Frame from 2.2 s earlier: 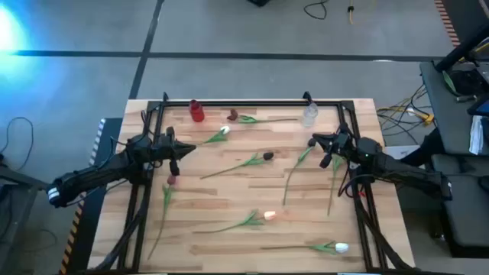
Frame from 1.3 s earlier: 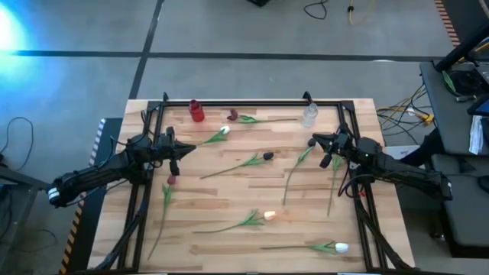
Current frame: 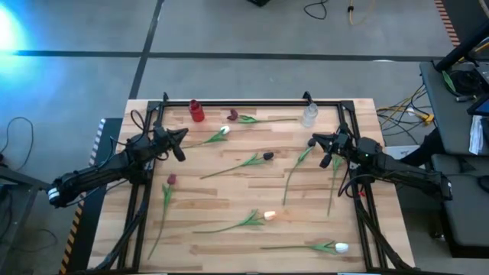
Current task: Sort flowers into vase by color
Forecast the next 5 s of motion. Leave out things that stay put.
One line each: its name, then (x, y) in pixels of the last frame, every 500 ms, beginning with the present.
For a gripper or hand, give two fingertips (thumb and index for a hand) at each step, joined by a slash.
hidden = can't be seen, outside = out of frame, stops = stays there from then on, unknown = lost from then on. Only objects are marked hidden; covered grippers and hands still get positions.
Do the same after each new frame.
black tulip: (246, 163) (246, 163) (246, 163) (246, 163) (246, 163) (246, 163) (247, 162) (244, 154) (235, 135) (226, 116) (210, 92)
robot's left gripper: (188, 130)/(188, 130) (185, 122)/(185, 122) (195, 125)/(195, 125) (223, 151)/(223, 151) (235, 166)/(235, 166) (249, 163)/(249, 166) (251, 161)/(252, 166) (252, 158)/(252, 161) (257, 151)/(257, 151) (248, 120)/(248, 120) (210, 83)/(210, 83)

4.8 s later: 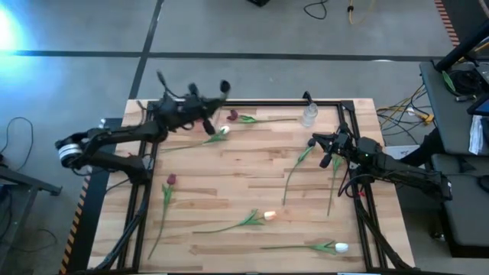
black tulip: (221, 105) (195, 73) (190, 73) (186, 74) (187, 79) (188, 86) (191, 90) (194, 90) (196, 89) stops
hand on the left: outside (167, 265)/(173, 270) (161, 265)/(168, 272) (157, 267)/(162, 273) (158, 268)/(163, 273) (160, 269)/(164, 273) (160, 266)/(165, 271) (160, 263)/(165, 269) outside outside outside
robot's left gripper: (223, 97)/(223, 97) (197, 68)/(197, 68) (192, 69)/(192, 69) (186, 72)/(186, 72) (189, 76)/(189, 76) (189, 84)/(189, 84) (194, 88)/(194, 89) (192, 88)/(196, 92) (187, 94)/(192, 100) (201, 129)/(202, 133) (204, 149)/(204, 149)

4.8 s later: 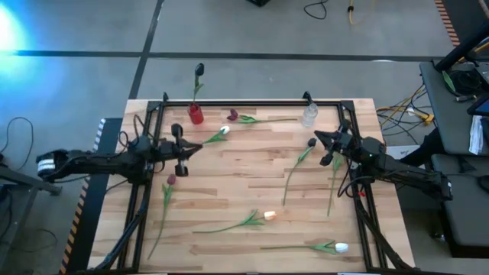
peach tulip: (335, 170) (335, 170) (335, 170) (335, 170) (335, 170) (335, 170) (335, 170) (329, 145) (321, 115) (321, 87) (328, 73)
robot's right gripper: (314, 132)/(314, 132) (314, 131)/(314, 131) (319, 140)/(319, 140) (328, 147)/(328, 147) (336, 152)/(339, 151) (335, 155)/(339, 154) (335, 155)/(337, 155) (328, 144)/(328, 144) (316, 105)/(316, 105) (325, 72)/(325, 72) (335, 60)/(335, 60)

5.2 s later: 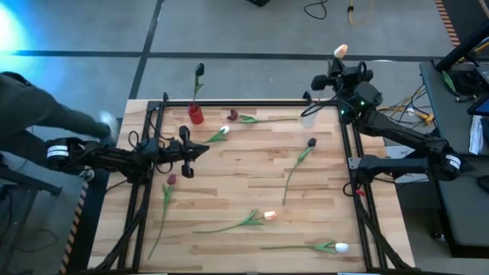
peach tulip: (330, 71) (328, 70) (325, 79) (323, 87) (322, 89) (320, 85) (318, 83) stops
robot's left gripper: (210, 147)/(210, 147) (210, 148)/(210, 148) (210, 148)/(210, 148) (210, 148)/(210, 148) (210, 148)/(210, 148) (210, 148)/(210, 148) (210, 149)/(210, 149) (211, 149)/(211, 149) (214, 153)/(214, 153) (215, 155)/(215, 155) (231, 154)/(231, 154)
robot's right gripper: (336, 58)/(336, 58) (333, 57)/(333, 57) (330, 65)/(330, 65) (326, 79)/(326, 79) (325, 81)/(326, 81) (319, 82)/(327, 81) (316, 83)/(324, 81) (318, 94)/(323, 91) (306, 125)/(306, 125) (302, 133)/(302, 133) (291, 138)/(291, 138)

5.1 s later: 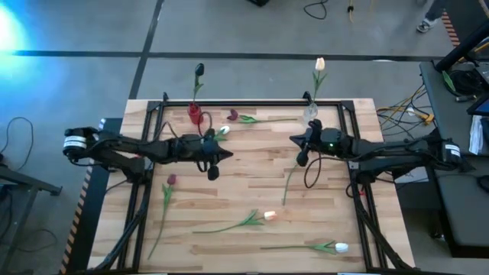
burgundy tulip: (252, 119) (252, 119) (252, 119) (252, 119) (250, 116) (243, 111) (238, 119) (241, 130) (240, 132) (240, 132) (239, 125)
robot's left gripper: (233, 154)/(233, 154) (222, 149)/(222, 149) (220, 150)/(220, 150) (220, 150)/(220, 150) (220, 151)/(220, 151) (219, 150)/(219, 150) (219, 147)/(219, 147) (236, 142)/(237, 147) (243, 138)/(244, 144) (244, 140)/(245, 140) (243, 132)/(243, 132)
robot's right gripper: (288, 137)/(288, 137) (262, 129)/(262, 129) (255, 122)/(255, 121) (255, 120)/(257, 114) (256, 121)/(257, 119) (244, 111)/(244, 111) (240, 120)/(240, 120) (243, 134)/(243, 133) (242, 136)/(242, 136) (242, 137)/(242, 137) (246, 133)/(248, 124)

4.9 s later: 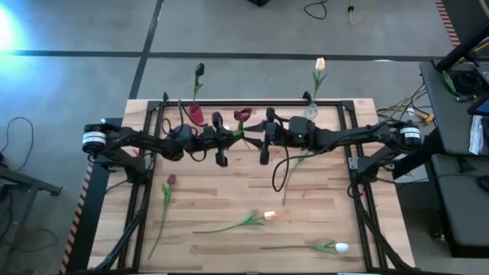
burgundy tulip: (241, 128) (224, 111) (193, 85) (185, 75) (184, 74) (186, 74) (182, 72) (186, 73) (190, 75) (189, 80) (188, 81)
robot's left gripper: (244, 134)/(244, 134) (224, 117)/(224, 117) (192, 93)/(192, 93) (185, 83)/(185, 83) (186, 82)/(186, 82) (188, 82)/(188, 82) (184, 82)/(184, 82) (189, 84)/(189, 84) (192, 85)/(192, 85) (190, 84)/(193, 86) (189, 89)/(193, 93)
robot's right gripper: (243, 134)/(245, 127) (257, 132)/(257, 131) (263, 134)/(263, 134) stops

